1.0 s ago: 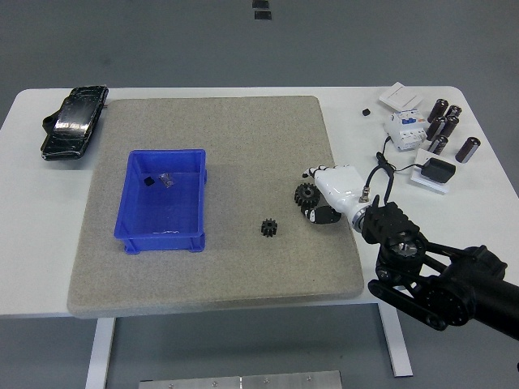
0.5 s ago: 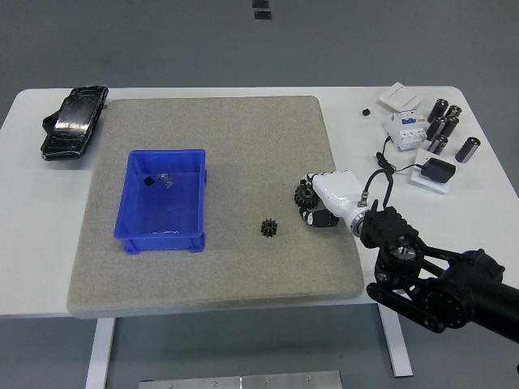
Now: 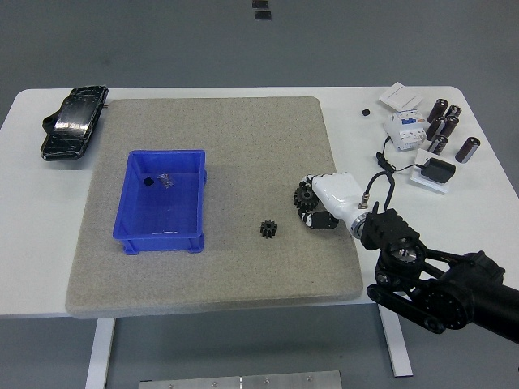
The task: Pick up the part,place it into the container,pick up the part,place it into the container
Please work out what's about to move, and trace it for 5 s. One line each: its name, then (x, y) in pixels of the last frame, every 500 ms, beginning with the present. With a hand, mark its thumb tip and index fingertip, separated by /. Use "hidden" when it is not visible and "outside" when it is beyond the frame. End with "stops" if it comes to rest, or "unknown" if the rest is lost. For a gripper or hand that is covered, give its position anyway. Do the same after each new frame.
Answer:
large black gear: (305, 197) (294, 187) (210, 182) (169, 208) (170, 213) (165, 233) stops
white and black robot hand: (299, 208)/(301, 185) (287, 199)/(289, 174) (204, 196)/(203, 168) (168, 222)/(163, 192) (177, 216)/(172, 187) (181, 204)/(179, 174) (243, 207)/(242, 177) (269, 244)/(269, 215) (264, 246)/(264, 217) (261, 244)/(261, 218) (264, 241)/(262, 221)

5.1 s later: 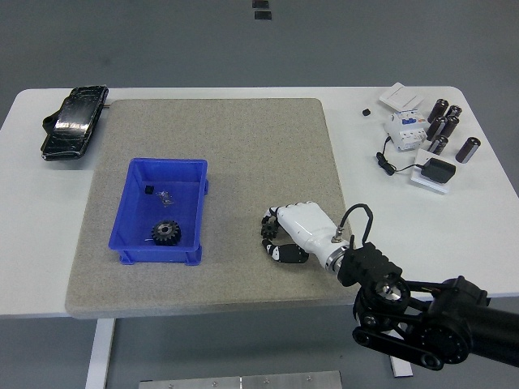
small black gear: (269, 229) (269, 228) (230, 198) (144, 197) (165, 214) (161, 195) stops
white and black robot hand: (264, 241)/(263, 221) (264, 236)/(263, 220) (225, 207)/(223, 192) (139, 207)/(133, 187) (172, 224)/(164, 202) (153, 202)/(148, 180) (230, 140)/(230, 122) (329, 106)/(331, 92) (363, 121)/(360, 108) (370, 123)/(365, 110) (372, 123)/(367, 111)

